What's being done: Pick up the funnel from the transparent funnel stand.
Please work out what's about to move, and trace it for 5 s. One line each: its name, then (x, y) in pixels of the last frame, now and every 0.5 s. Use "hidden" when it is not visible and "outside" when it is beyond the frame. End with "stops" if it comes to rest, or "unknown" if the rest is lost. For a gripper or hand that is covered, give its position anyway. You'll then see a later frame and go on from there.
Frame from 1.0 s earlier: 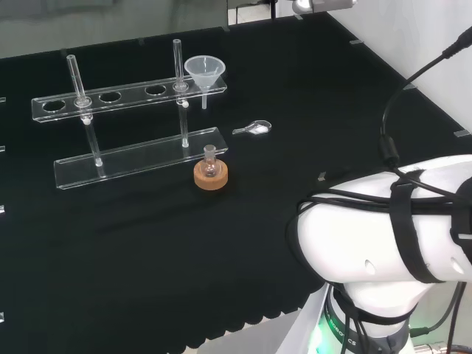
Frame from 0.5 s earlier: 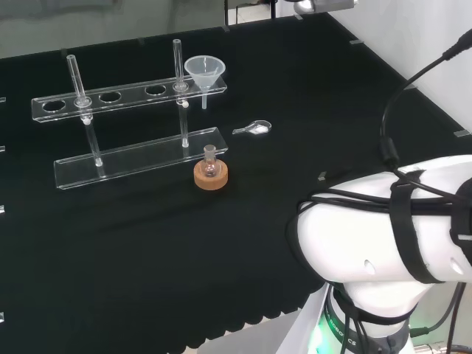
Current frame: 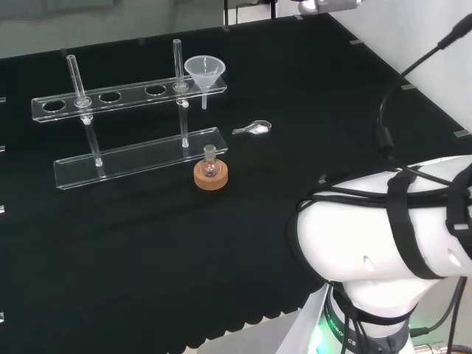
robot's hand: outside outside outside (213, 1) (203, 22) (196, 46) (200, 59) (201, 66) (201, 72) (203, 71) (180, 74)

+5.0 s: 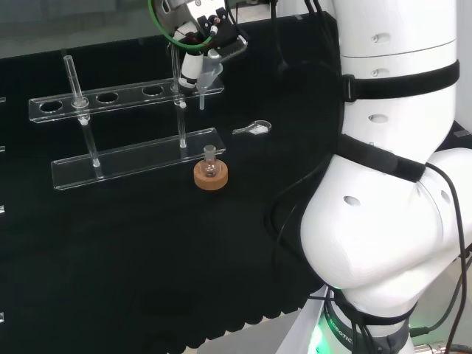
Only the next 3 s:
translucent plastic funnel: (202, 77) (201, 77) (201, 77) (203, 78) (201, 57) (208, 37) (214, 32)
robot's hand: (180, 74) (206, 70) (206, 72) (210, 79) (212, 69) (224, 45) (234, 53)

